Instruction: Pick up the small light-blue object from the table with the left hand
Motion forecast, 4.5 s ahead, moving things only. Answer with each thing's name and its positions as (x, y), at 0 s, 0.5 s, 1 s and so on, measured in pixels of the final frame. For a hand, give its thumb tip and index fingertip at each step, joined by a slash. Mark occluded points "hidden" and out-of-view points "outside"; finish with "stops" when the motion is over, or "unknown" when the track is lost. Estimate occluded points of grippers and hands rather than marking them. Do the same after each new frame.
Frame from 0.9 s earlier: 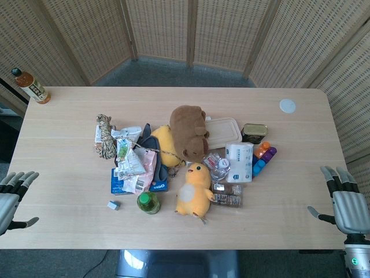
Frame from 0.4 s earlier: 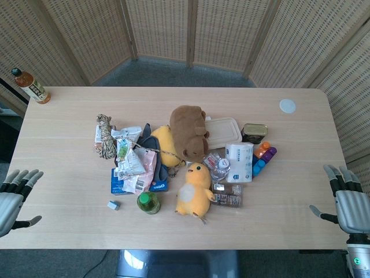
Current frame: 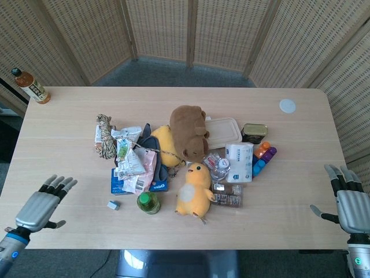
small light-blue block: (113, 206) (113, 206) (113, 206) (113, 206) (113, 206) (113, 206) (113, 205) (116, 201) (112, 180) (109, 167)
left hand: (65, 222)/(76, 181) (96, 226)/(109, 199) (102, 222)/(112, 202) (108, 218)/(117, 197) (110, 214)/(119, 197) (112, 209)/(117, 200) (112, 208)/(115, 200) (114, 206)/(116, 196) (110, 185)/(112, 174) (108, 173)/(109, 160)

